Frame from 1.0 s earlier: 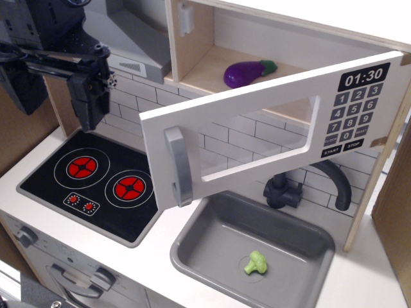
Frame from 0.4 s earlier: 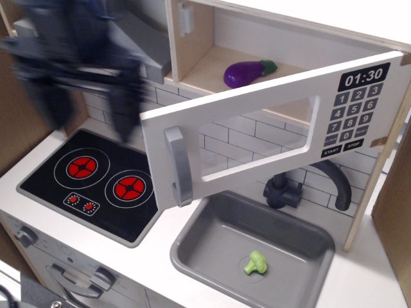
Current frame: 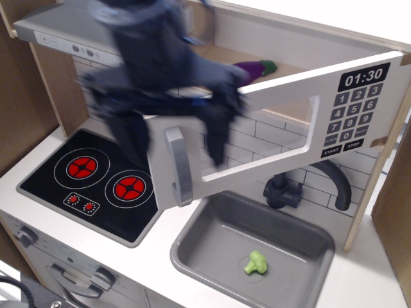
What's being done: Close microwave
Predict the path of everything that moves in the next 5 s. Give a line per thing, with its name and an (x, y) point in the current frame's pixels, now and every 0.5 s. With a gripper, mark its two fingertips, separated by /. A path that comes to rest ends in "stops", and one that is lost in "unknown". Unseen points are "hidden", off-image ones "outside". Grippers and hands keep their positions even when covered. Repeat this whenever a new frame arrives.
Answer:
white microwave door: (272, 130) (272, 130) (272, 130) (270, 118) (268, 97) (270, 90) (273, 83) (276, 76) (280, 69) stops
black robot gripper: (141, 167)/(218, 166) (215, 187)/(288, 186) (237, 193)/(302, 193) (226, 173)/(285, 179) (211, 129)/(264, 139) (211, 113)/(262, 123) (215, 95)/(265, 104) (225, 75)/(275, 83) (234, 56)/(285, 62) (231, 61)/(281, 68) (214, 86)/(269, 95)

